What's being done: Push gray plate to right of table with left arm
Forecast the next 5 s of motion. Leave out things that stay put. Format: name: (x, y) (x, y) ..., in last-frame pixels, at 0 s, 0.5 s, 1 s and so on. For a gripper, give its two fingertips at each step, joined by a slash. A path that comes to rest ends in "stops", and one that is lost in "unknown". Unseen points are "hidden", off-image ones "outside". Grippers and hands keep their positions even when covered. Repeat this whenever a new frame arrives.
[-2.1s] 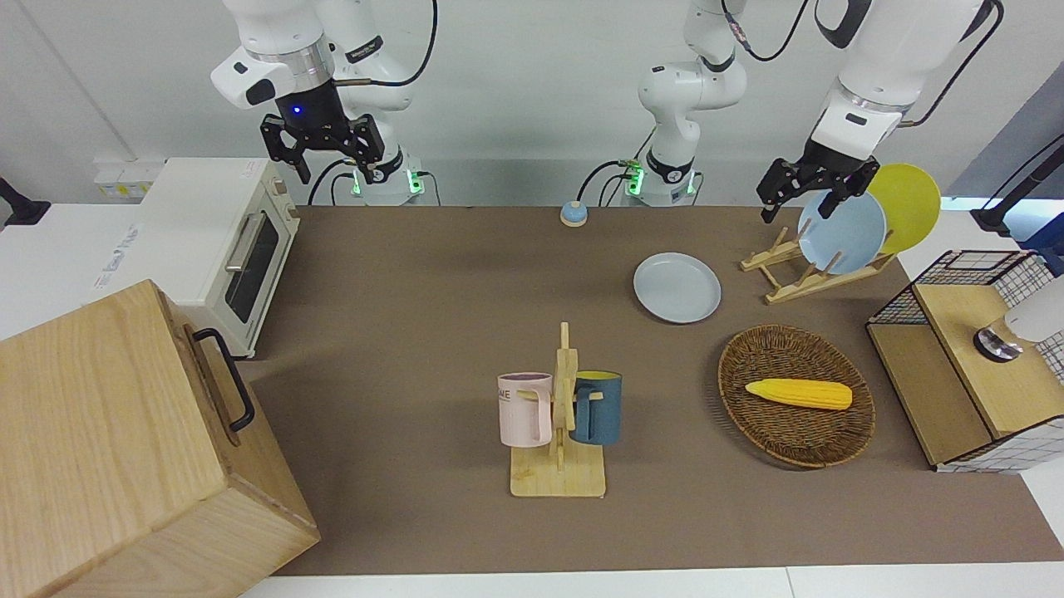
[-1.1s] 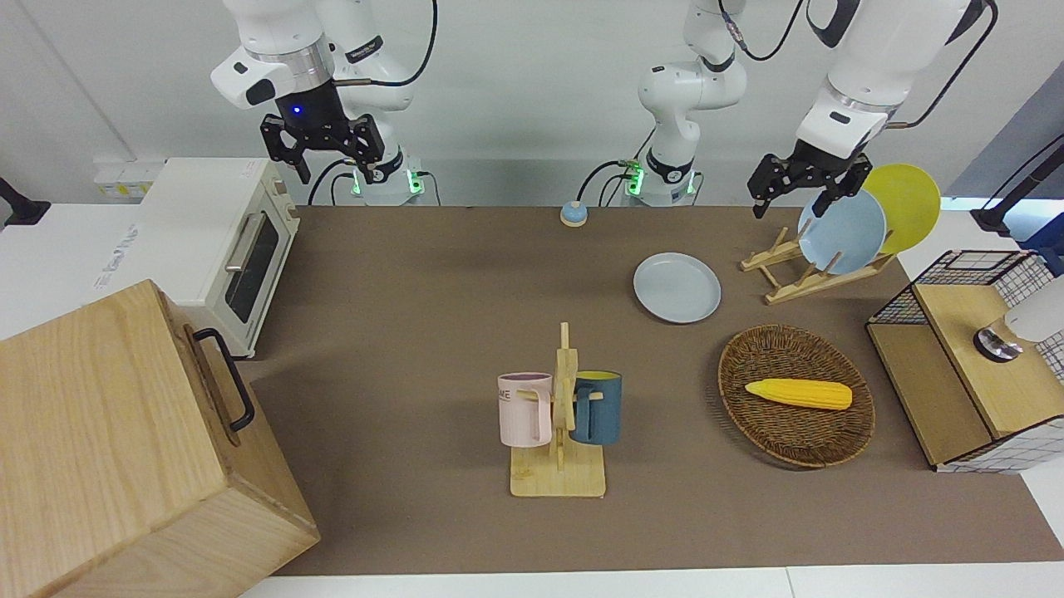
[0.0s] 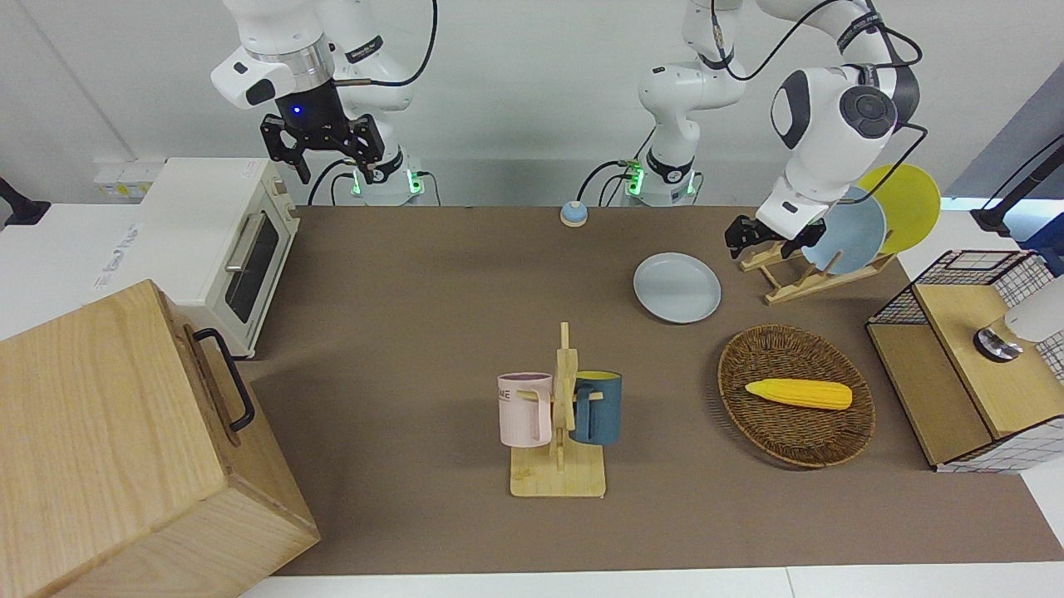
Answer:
gray plate: (677, 287) (677, 287) (677, 287) (677, 287) (677, 287) (677, 287) (676, 286) (673, 286) (662, 287) (634, 287) (605, 284)
right gripper: (733, 257)/(783, 257) (727, 270)/(772, 270) (719, 276)/(755, 276) (710, 279)/(736, 279) (705, 277)/(727, 279) (708, 276)/(716, 279) (708, 274)/(713, 277) (705, 274)/(709, 277) (693, 274)/(698, 277) (665, 273)/(670, 277) (636, 271)/(641, 274)

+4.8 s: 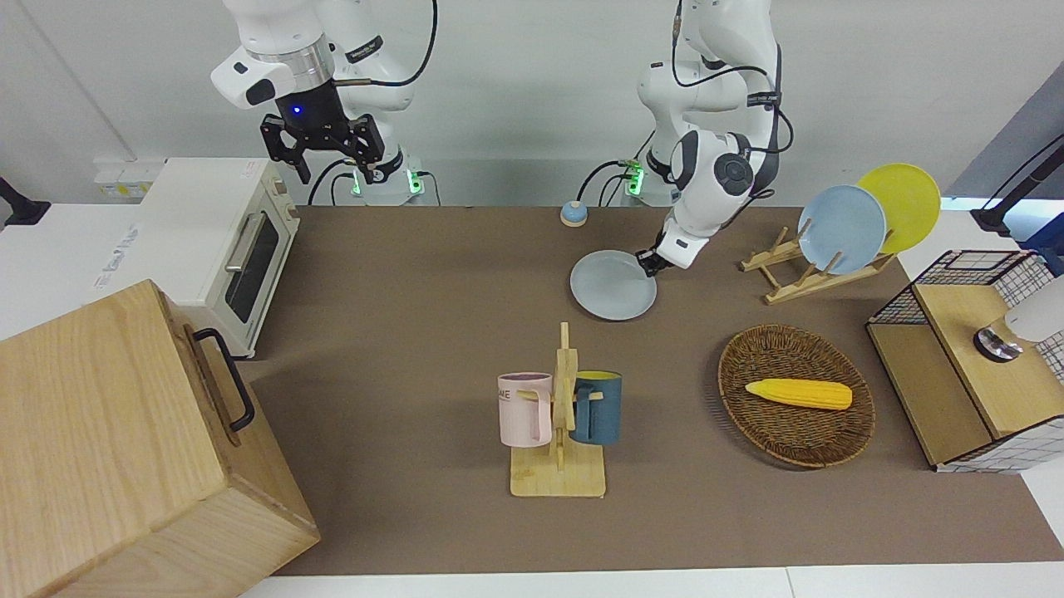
gray plate: (614, 286) (592, 281) (573, 281) (554, 281) (533, 281) (516, 283) (498, 284) (490, 285) (481, 287) stops
right gripper: (645, 272)/(650, 276) (622, 268)/(627, 271) (603, 267)/(608, 270) (584, 266)/(589, 269) (565, 266)/(570, 269) (548, 266)/(553, 269) (528, 267)/(534, 271) (515, 267)/(526, 271) (501, 267)/(518, 272) (502, 271)/(525, 274) (519, 278)/(548, 278)

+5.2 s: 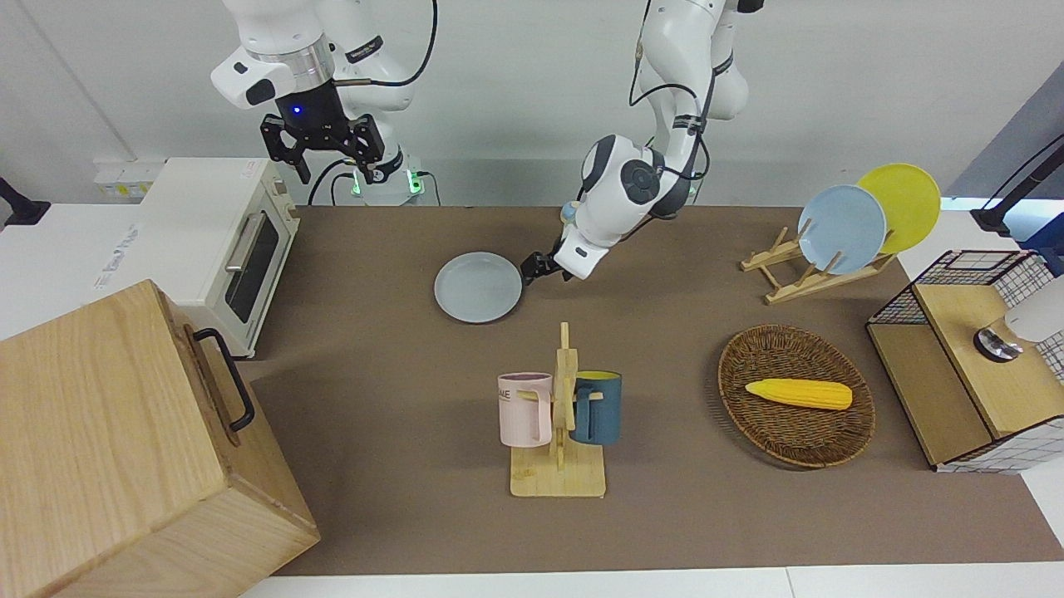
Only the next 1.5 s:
right gripper: (525, 281)/(557, 279) (599, 281)/(638, 279) (680, 279)/(728, 279) (741, 265)/(794, 263)

